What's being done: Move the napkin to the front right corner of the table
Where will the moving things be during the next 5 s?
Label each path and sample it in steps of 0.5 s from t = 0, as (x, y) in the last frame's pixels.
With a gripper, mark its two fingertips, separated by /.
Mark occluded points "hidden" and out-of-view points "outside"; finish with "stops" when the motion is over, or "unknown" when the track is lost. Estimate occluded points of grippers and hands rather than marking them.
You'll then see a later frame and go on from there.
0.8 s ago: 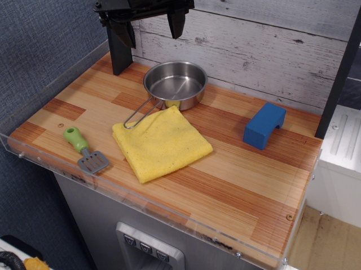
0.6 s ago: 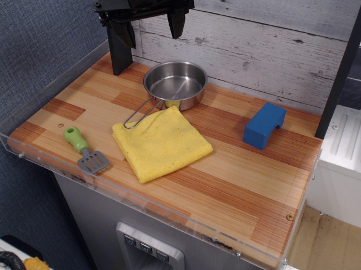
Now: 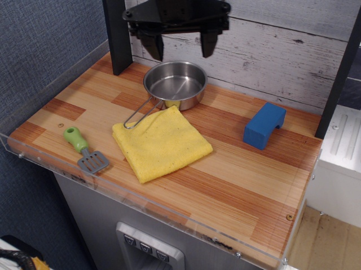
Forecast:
yellow folded napkin: (160, 143) (160, 143) (160, 143) (160, 143) (160, 143) (161, 142) (164, 139) (173, 143) (202, 161) (228, 181) (240, 189)
black gripper: (160, 61)/(207, 57) (161, 85)/(211, 87) (155, 111)/(202, 114) (148, 137)/(193, 142) (140, 151)/(182, 155) (139, 156)/(178, 160) (142, 151)/(180, 156) (154, 151)/(191, 161) (180, 167)/(220, 181) (203, 187)/(245, 205) (214, 194)/(257, 214)

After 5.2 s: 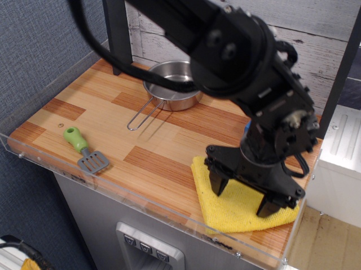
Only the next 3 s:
black gripper: (218, 195)/(261, 216) (213, 167)/(261, 184) (208, 127)/(262, 140) (200, 93)/(257, 101) (193, 91)/(251, 98) stops

